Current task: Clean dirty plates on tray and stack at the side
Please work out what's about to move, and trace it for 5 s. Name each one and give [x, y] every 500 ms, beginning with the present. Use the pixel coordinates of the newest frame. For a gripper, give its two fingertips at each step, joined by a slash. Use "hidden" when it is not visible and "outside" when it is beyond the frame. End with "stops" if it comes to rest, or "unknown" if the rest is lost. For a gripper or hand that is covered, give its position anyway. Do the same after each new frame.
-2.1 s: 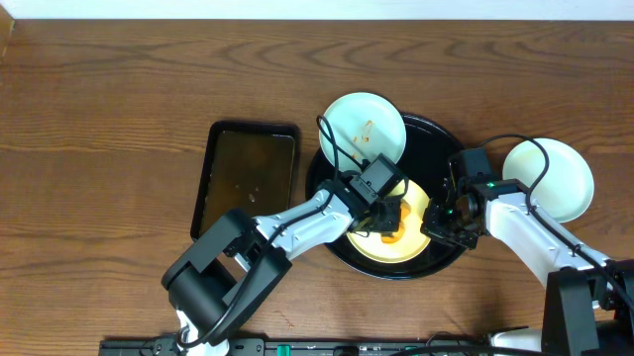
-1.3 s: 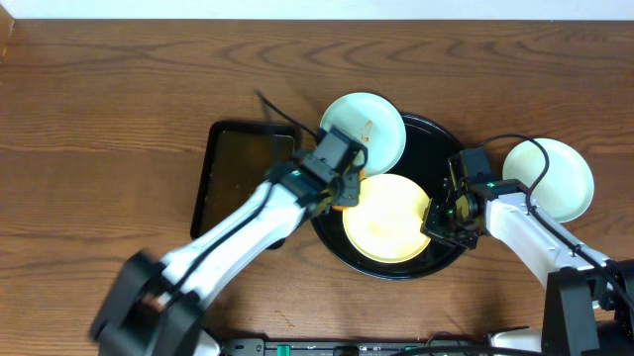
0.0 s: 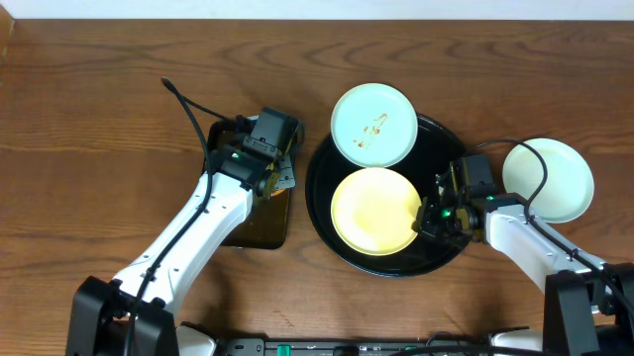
yellow plate: [375, 212] [361, 216] [371, 209] [395, 198] [419, 188] [443, 175] [469, 161] [495, 147] [537, 157] [560, 170] [552, 177]
robot's right gripper: [414, 226]/[414, 226] [400, 221]/[400, 221] [414, 209]/[414, 209] [460, 175]/[460, 175] [478, 172]/[478, 172] [451, 147]/[451, 147] [455, 129]/[455, 129] [527, 143]/[527, 143] [619, 178]/[619, 178] [594, 175]/[608, 188] [490, 142]/[511, 149]

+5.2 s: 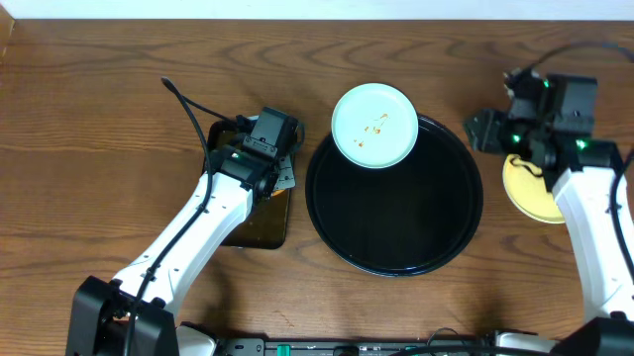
pale green plate: [374, 126] [374, 141] [373, 157] [372, 172] stops
orange and green sponge: [278, 176] [278, 176] [278, 176] [278, 176] [268, 181] [259, 186] [252, 188] [249, 187] [268, 191] [277, 183] [278, 166]
robot's left gripper: [264, 171]/[266, 171] [264, 171]/[266, 171] [264, 171]/[266, 171] [263, 171]/[265, 171] [263, 180]/[265, 180] [246, 185]/[248, 185] [248, 175]/[250, 175] [243, 182]/[245, 182] [259, 186]/[261, 186] [290, 185]/[292, 185] [284, 176]/[286, 176]
robot's right gripper: [464, 121]/[489, 124] [416, 139]/[435, 140] [410, 149]/[415, 150] [413, 178]/[413, 178] [414, 182]/[414, 182] stops

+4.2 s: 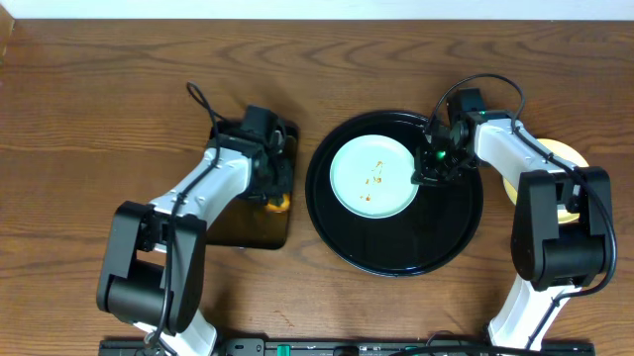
orange and green sponge: [276, 193] [277, 176] [278, 160] [263, 136] [244, 112] [242, 112] [242, 112] [251, 128] [264, 164] [277, 173] [293, 160]
black rectangular water tray: [247, 184] [253, 184] [258, 185] stops
robot's left gripper: [276, 188]/[278, 188] [293, 182]/[294, 182] [274, 158]/[276, 158] [252, 128]/[254, 128] [234, 117]/[236, 117] [232, 117]/[234, 117] [232, 117]/[234, 117] [238, 121]/[240, 121] [262, 175]/[264, 174] [264, 177]/[266, 177] [293, 153]/[294, 153]

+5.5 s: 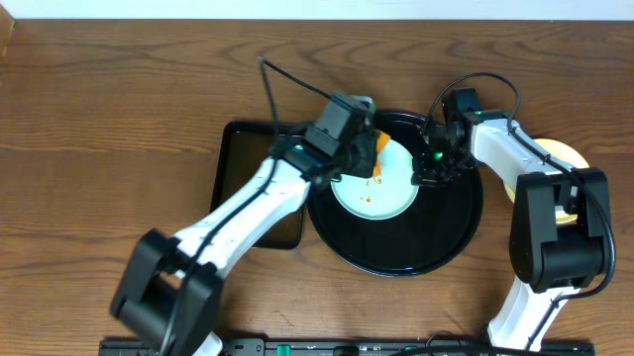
pale green plate: [374, 177] [375, 178] [375, 178] [374, 179] [374, 179] [374, 179] [374, 179] [369, 180] [363, 181] [361, 180] [377, 165]
orange and green sponge: [372, 153] [394, 171] [391, 179] [376, 171] [381, 175] [363, 174] [348, 172] [335, 172] [321, 172] [310, 173] [310, 173]
robot's left gripper: [366, 150]/[368, 151] [389, 168]/[391, 168] [388, 175]/[389, 176] [361, 180]/[362, 181] [377, 171]/[378, 171] [372, 189]/[373, 189] [336, 167]/[337, 167] [325, 156]/[326, 156] [301, 166]/[303, 166] stops
robot's right gripper: [414, 182]/[414, 182] [414, 183]/[414, 183] [414, 183]/[414, 183] [414, 184]/[414, 184] [414, 184]/[414, 184] [414, 185]/[414, 185] [414, 185]/[414, 185] [414, 185]/[414, 185] [410, 185]/[410, 185] [396, 179]/[396, 179] [419, 162]/[419, 162]

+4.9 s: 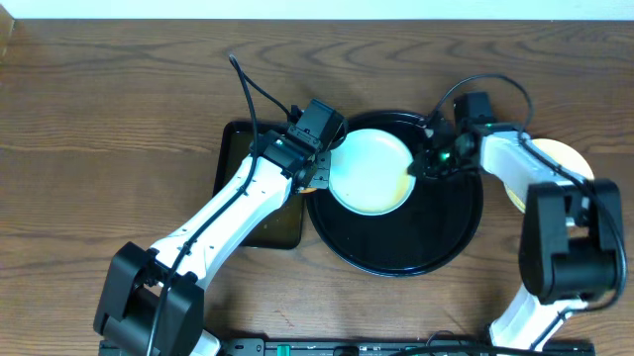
pale green plate: [371, 172] [397, 155] [413, 167] [397, 159] [397, 155] [402, 151] [408, 140] [424, 129] [425, 130] [442, 136] [484, 144]
orange and green sponge: [310, 173] [310, 173] [310, 173] [310, 173] [299, 170] [280, 165] [261, 172] [265, 182] stops
robot's left gripper: [301, 167]/[302, 167] [301, 167]/[302, 167] [301, 167]/[302, 167] [301, 167]/[302, 167] [301, 167]/[302, 167] [269, 160]/[270, 160] [254, 167]/[255, 167] [258, 179]/[260, 179] [258, 179]/[260, 179] [261, 174]/[266, 174] [256, 174]/[274, 175]
robot's right gripper: [411, 170]/[411, 170] [455, 141]/[455, 141] [455, 152]/[455, 152] [438, 152]/[438, 152] [445, 143]/[445, 143] [442, 135]/[442, 135] [440, 119]/[440, 119] [445, 110]/[445, 110] [446, 110]/[446, 110] [470, 130]/[470, 130] [535, 143]/[535, 143]

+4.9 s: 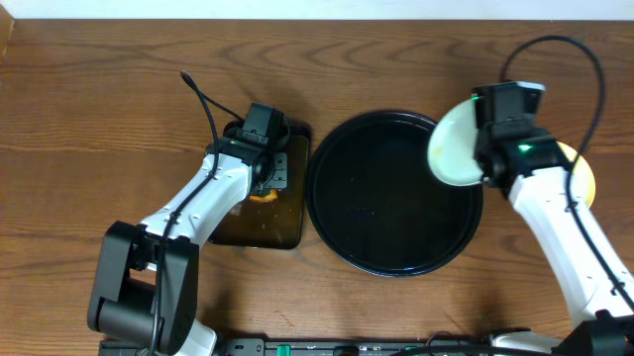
pale green plate: [470, 140] [542, 158] [563, 178] [549, 180] stops
robot's left gripper: [256, 174]/[275, 174] [249, 164]/[276, 165] [248, 168]/[275, 169] [245, 174]/[274, 175] [224, 188]/[262, 187] [210, 196]/[251, 193] [204, 212]/[245, 209] stops
robot's right gripper: [518, 139]/[518, 139] [593, 170]/[593, 170] [610, 182]/[620, 191] [558, 162]/[580, 180] [466, 166]/[511, 177] [463, 176]/[514, 181] [476, 196]/[533, 199] [474, 209]/[530, 212] [486, 189]/[546, 191] [483, 184]/[547, 179] [460, 203]/[514, 199]

